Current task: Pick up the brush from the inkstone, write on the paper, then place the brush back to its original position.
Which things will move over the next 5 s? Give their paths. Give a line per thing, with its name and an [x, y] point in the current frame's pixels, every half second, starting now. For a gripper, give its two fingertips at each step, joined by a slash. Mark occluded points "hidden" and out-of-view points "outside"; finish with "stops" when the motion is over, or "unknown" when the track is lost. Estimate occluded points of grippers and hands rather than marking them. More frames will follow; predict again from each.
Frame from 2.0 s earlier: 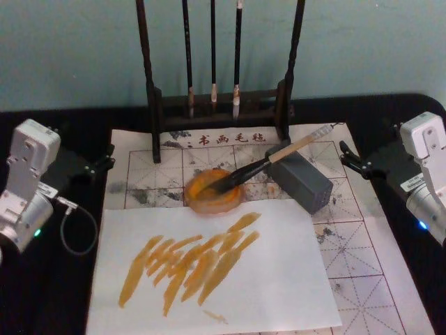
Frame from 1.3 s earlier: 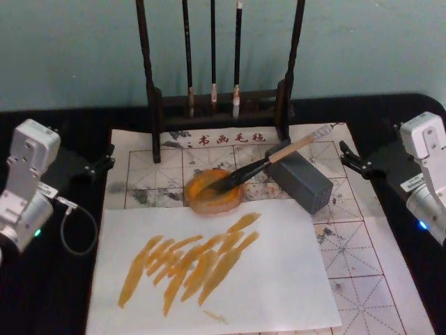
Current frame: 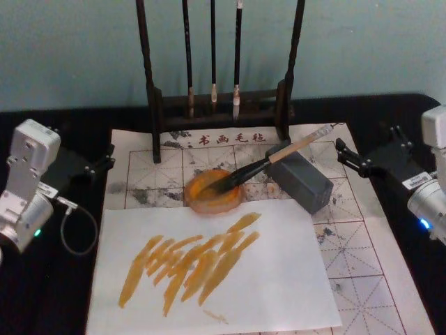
robot's right gripper: [340, 140]/[379, 122] [332, 141]/[362, 139] [320, 130]/[337, 143] [309, 126]/[324, 142] [306, 121]/[321, 138] [305, 120]/[320, 137] [306, 120]/[321, 137] [306, 120]/[321, 137] [306, 121]/[319, 136] [310, 126]/[316, 132] [312, 127]/[315, 131]

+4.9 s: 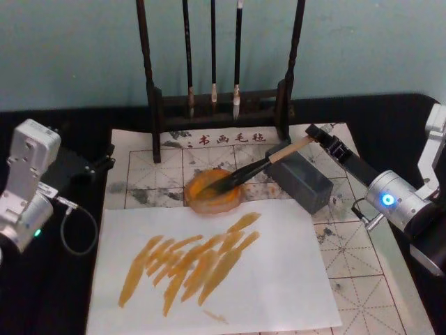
large calligraphy brush with wooden handle: [263, 164] [265, 162] [267, 160] [268, 155] [274, 156] [282, 159] [289, 176] [293, 193] [291, 211] [288, 222] [285, 224]
robot's right gripper: [312, 127]/[315, 131] [312, 127]/[315, 131] [317, 122]/[319, 127] [319, 118]/[321, 123] [324, 112]/[326, 116] [334, 115]/[336, 119] [343, 127]/[344, 131] [344, 140]/[345, 144] [337, 155]/[339, 159] [330, 166]/[332, 169] [325, 167]/[327, 170]

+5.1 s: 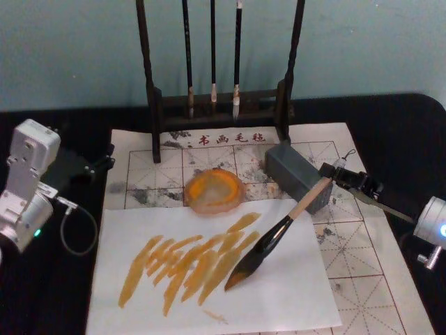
large calligraphy brush with wooden handle: [284, 224] [284, 224] [286, 222] [293, 214] [300, 205] [302, 196] [297, 185] [291, 175] [285, 165] [276, 156] [268, 154]
robot's right gripper: [324, 167]/[326, 170] [321, 169]/[323, 171] [325, 166]/[328, 169] [334, 162]/[336, 164] [342, 155]/[344, 158] [347, 141]/[349, 144] [344, 133]/[346, 136] [338, 124]/[340, 128] [332, 118]/[334, 123] [324, 110]/[326, 115] [314, 110]/[317, 114]

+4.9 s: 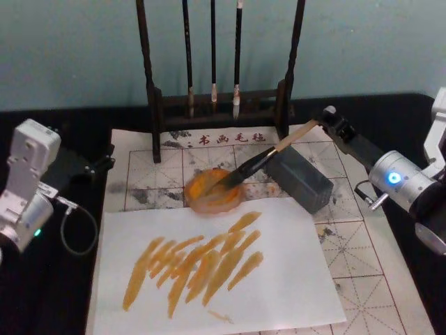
robot's right gripper: [316, 110]/[318, 115] [311, 110]/[313, 114] [308, 111]/[311, 116] [309, 114]/[312, 119] [311, 115]/[314, 120] [313, 120]/[316, 124] [312, 122]/[315, 126] [312, 122]/[315, 126] [309, 119]/[316, 128] [306, 114]/[319, 133] [307, 112]/[321, 132]

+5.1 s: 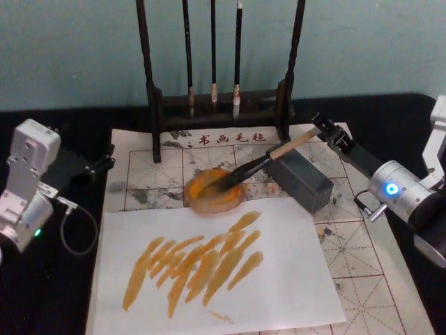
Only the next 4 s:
robot's right gripper: [309, 111]/[324, 131] [322, 127]/[346, 134] [328, 152]/[360, 146] [332, 150]/[366, 145] stops

